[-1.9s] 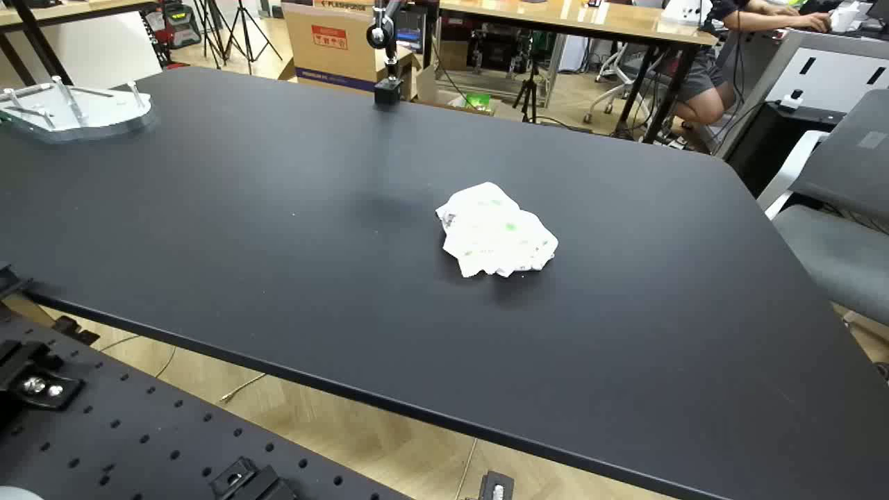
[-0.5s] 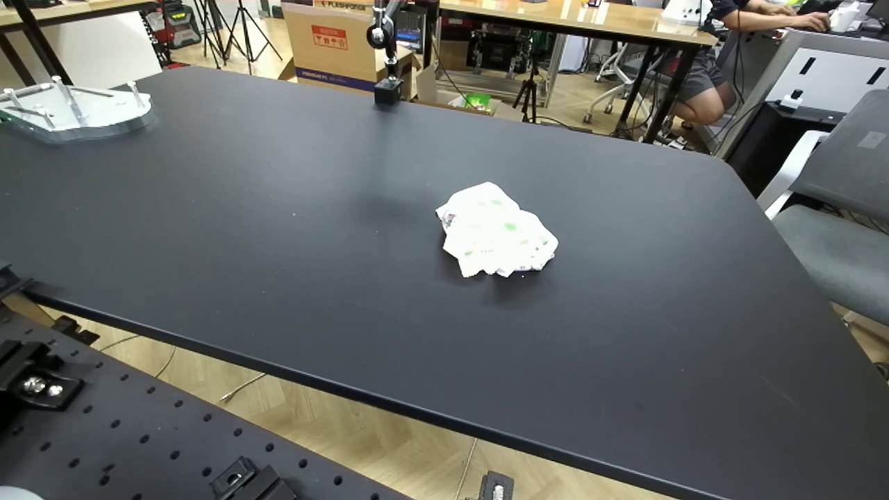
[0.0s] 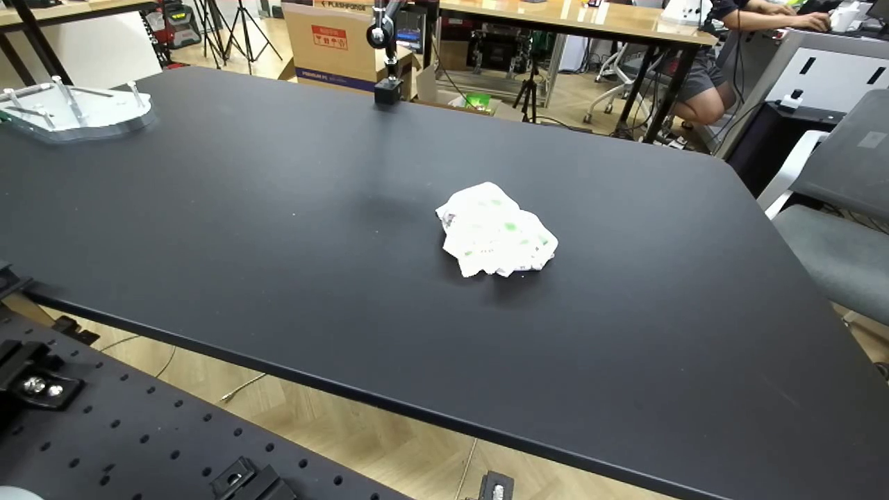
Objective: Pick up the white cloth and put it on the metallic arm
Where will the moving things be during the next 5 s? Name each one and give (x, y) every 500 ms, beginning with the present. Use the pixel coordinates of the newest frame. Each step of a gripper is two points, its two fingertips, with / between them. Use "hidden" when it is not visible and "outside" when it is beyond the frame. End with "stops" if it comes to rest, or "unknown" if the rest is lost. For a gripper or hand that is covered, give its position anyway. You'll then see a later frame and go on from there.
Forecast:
white patterned cloth: (495, 233) (495, 233) (495, 233) (495, 233) (495, 233) (495, 233) (495, 234) (489, 233) (480, 217) (479, 143) (461, 47)
gripper: outside (552, 30)/(453, 26) (564, 61)/(473, 55) (560, 128)/(484, 118) (533, 155)/(466, 143) (559, 197)/(493, 185) (552, 231)/(501, 221) (526, 232)/(508, 228) (498, 203)/(494, 202) (490, 107)/(487, 105) outside

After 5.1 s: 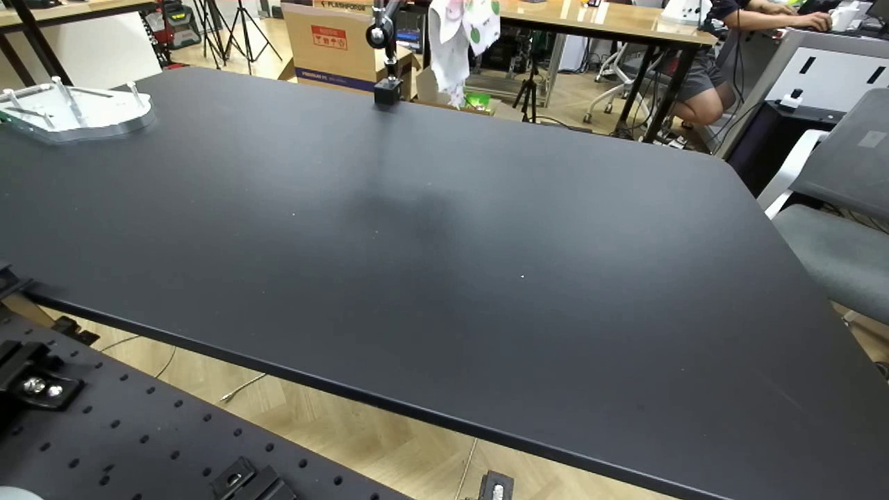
white patterned cloth: (458, 35) (419, 22) (410, 17) (404, 13) (399, 9) (399, 9) (400, 16) (398, 28) (392, 38) (387, 37) (382, 36)

